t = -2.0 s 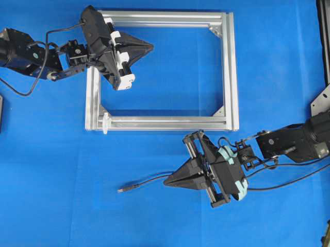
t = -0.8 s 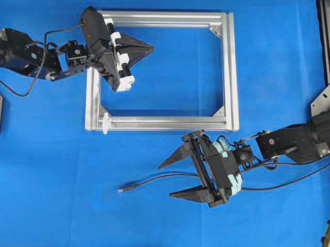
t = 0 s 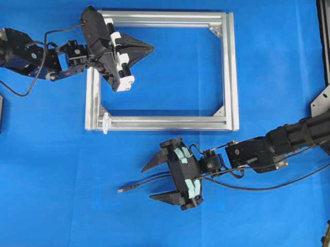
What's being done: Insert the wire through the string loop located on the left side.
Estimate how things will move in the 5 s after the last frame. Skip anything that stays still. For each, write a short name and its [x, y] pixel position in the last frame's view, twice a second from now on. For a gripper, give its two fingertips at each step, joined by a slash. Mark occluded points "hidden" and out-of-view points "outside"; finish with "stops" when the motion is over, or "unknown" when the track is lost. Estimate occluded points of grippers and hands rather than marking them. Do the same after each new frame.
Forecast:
black wire with plug: [226, 185] [226, 185] [226, 185] [226, 185] [225, 184] [226, 184] [226, 184] [226, 184] [226, 173] [226, 152] [225, 142]
robot's right gripper: [151, 201]/[143, 170] [149, 199]/[142, 172] [143, 186]/[143, 186] [145, 186]/[145, 185] [146, 185]/[146, 184] [146, 184]/[146, 184] [146, 184]/[146, 184] [146, 184]/[146, 184] [146, 173]/[146, 173] [151, 126]/[151, 126] [151, 117]/[151, 117]

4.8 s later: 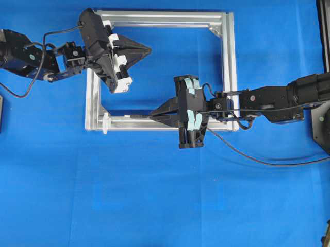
black wire with plug: [225, 142] [223, 141] [217, 146] [216, 146] [216, 146] [216, 146] [215, 146] [210, 146] [205, 147] [202, 148] [202, 148]
robot's left gripper: [151, 49]/[152, 51] [151, 49]/[152, 51] [151, 49]/[151, 51] [151, 49]/[152, 51] [151, 49]/[152, 51] [149, 49]/[150, 51] [149, 49]/[150, 51] [149, 49]/[150, 51] [149, 49]/[150, 51] [148, 49]/[149, 51] [117, 50]/[118, 52]
robot's right gripper: [151, 117]/[151, 117] [148, 117]/[148, 117] [134, 123]/[134, 122] [134, 123]/[134, 122] [133, 123]/[133, 123] [134, 123]/[134, 123] [134, 123]/[134, 123] [128, 125]/[128, 124] [104, 126]/[104, 125] stops

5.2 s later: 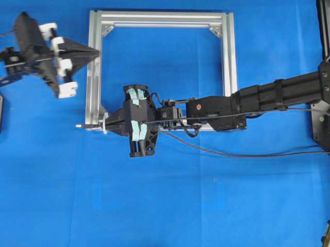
robot's left gripper: [97, 51]/[98, 54] [71, 56]/[71, 58] [76, 91]/[76, 93] [74, 117]/[74, 119] [74, 117]/[74, 120] [77, 101]/[71, 138] [84, 105]/[80, 141] [99, 111]/[96, 145] [99, 111]/[96, 144] [99, 117]/[96, 139] [98, 126]/[98, 130]

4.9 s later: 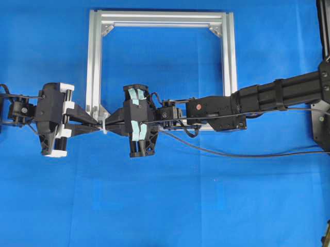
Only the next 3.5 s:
black wire with plug: [202, 149] [201, 149] [198, 149] [188, 150] [181, 150] [180, 151] [183, 151] [186, 150]
robot's left gripper: [98, 126]/[98, 130] [98, 125]/[98, 130] [95, 125]/[94, 130] [70, 122]/[70, 127] [52, 119]/[51, 124] [52, 120]/[51, 125] [52, 118]/[51, 127] [54, 107]/[48, 138]
robot's right gripper: [102, 126]/[102, 126] [102, 129]/[102, 123] [111, 141]/[111, 110] [123, 141]/[123, 110] stops

